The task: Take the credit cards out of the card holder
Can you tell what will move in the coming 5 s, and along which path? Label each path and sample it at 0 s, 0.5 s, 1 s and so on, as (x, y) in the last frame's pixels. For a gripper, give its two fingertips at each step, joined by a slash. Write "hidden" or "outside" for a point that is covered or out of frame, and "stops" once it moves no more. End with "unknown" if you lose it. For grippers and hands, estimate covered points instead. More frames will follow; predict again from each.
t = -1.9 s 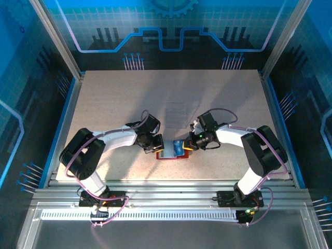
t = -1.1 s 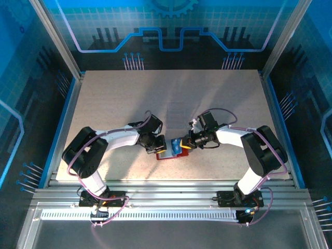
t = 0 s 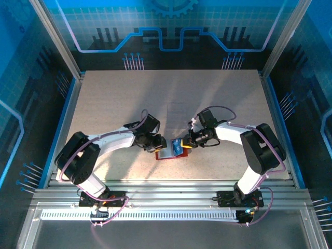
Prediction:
blue credit card: (177, 147) (177, 148) (177, 147) (177, 143) (177, 125) (177, 117) (177, 113) (177, 117) (177, 120) (177, 116) (176, 114)
robot's left gripper: (161, 146)/(166, 145) (158, 144)/(163, 143) (156, 144)/(161, 142) (156, 143)/(161, 141) (151, 141)/(156, 139) (147, 141)/(152, 139) stops
robot's right gripper: (185, 144)/(185, 144) (181, 147)/(183, 148) (182, 148)/(183, 148) (182, 144)/(183, 144) (186, 123)/(186, 122) (187, 115)/(187, 114) (187, 109)/(187, 109) (186, 115)/(186, 114) (186, 119)/(186, 118) (186, 115)/(186, 115) (185, 111)/(185, 110)

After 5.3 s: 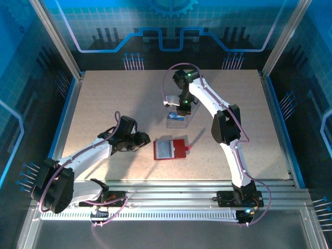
blue credit card: (176, 116) (178, 123) stops
robot's left gripper: (144, 142)/(149, 139) (143, 142)/(148, 139) (143, 142)/(148, 139) (143, 142)/(148, 139) (146, 142)/(151, 140) (153, 144)/(158, 141) (156, 145)/(161, 142) (157, 143)/(162, 140) (156, 145)/(158, 144) (156, 146)/(157, 145) (155, 147)/(156, 147)
robot's right gripper: (185, 114)/(185, 114) (187, 121)/(186, 121) (187, 123)/(186, 121) (185, 116)/(185, 112) (181, 122)/(183, 118) (179, 128)/(182, 127) (174, 138)/(177, 137) (173, 141)/(176, 140) (169, 142)/(172, 142) (166, 145)/(170, 145) (165, 146)/(170, 146)

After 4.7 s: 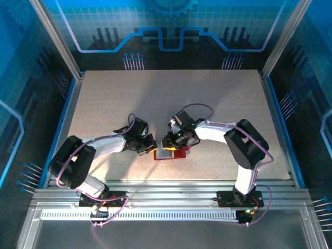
robot's left gripper: (156, 146)/(157, 146) (155, 147)/(155, 147) (154, 148)/(155, 147) (154, 148)/(155, 147) (154, 148)/(155, 147) (154, 148)/(155, 147) (154, 141)/(158, 139) (159, 145)/(162, 143) (160, 145)/(163, 143) (161, 145)/(164, 142) (168, 139)/(173, 136)
robot's right gripper: (166, 145)/(170, 145) (166, 146)/(171, 146) (167, 146)/(172, 146) (163, 143)/(167, 143) (165, 146)/(170, 146) (167, 146)/(172, 146) (167, 146)/(172, 147) (168, 146)/(172, 146) (168, 145)/(172, 146) (170, 139)/(174, 140) (182, 136)/(187, 137)

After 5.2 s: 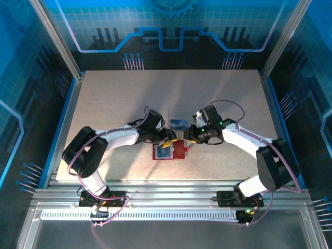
robot's left gripper: (171, 141)/(177, 138) (176, 144)/(183, 139) (176, 144)/(184, 140) (171, 144)/(178, 139) (161, 146)/(168, 141) (159, 146)/(162, 144) (160, 145)/(162, 144) (160, 147)/(160, 146) stops
robot's right gripper: (187, 137)/(191, 137) (191, 140)/(196, 141) (191, 141)/(196, 142) (188, 141)/(192, 142) (177, 140)/(182, 141) (171, 143)/(176, 143) (169, 144)/(173, 145) (168, 145)/(171, 146) (168, 146)/(171, 146) (168, 146)/(172, 146) (170, 147)/(174, 147)

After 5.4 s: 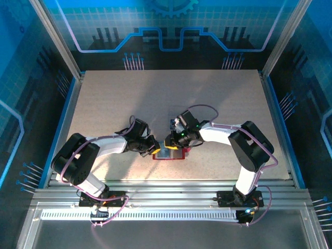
blue credit card: (163, 149) (164, 150) (164, 150) (165, 150) (165, 150) (165, 150) (165, 150) (166, 150) (168, 150) (170, 149) (172, 149)
robot's right gripper: (168, 144)/(172, 144) (167, 145)/(171, 146) (168, 146)/(173, 147) (170, 147)/(175, 147) (171, 144)/(175, 144) (173, 147)/(176, 148) (172, 147)/(176, 147) (173, 147)/(175, 148) (174, 147)/(176, 148) (177, 146)/(178, 147) (180, 146)/(181, 146)

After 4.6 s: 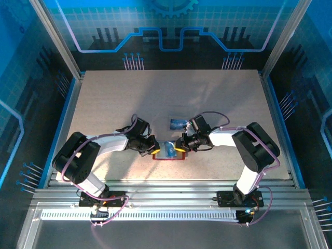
blue credit card: (171, 149) (173, 149) (174, 149) (174, 149) (174, 149) (174, 149) (176, 149) (177, 147) (179, 135) (181, 127) (182, 120)
robot's left gripper: (159, 148)/(160, 148) (159, 148)/(159, 147) (159, 148)/(160, 147) (159, 148)/(160, 147) (158, 148)/(159, 147) (158, 147)/(160, 146) (157, 145)/(160, 144) (157, 145)/(160, 144) (155, 144)/(158, 142) (151, 144)/(154, 142) (149, 144)/(151, 142)
robot's right gripper: (178, 146)/(179, 146) (180, 146)/(181, 147) (181, 146)/(182, 147) (182, 146)/(183, 146) (180, 147)/(182, 148) (179, 147)/(179, 147) (182, 146)/(182, 146) (183, 145)/(184, 145) (186, 137)/(186, 136) (190, 123)/(190, 122) (191, 117)/(191, 117)

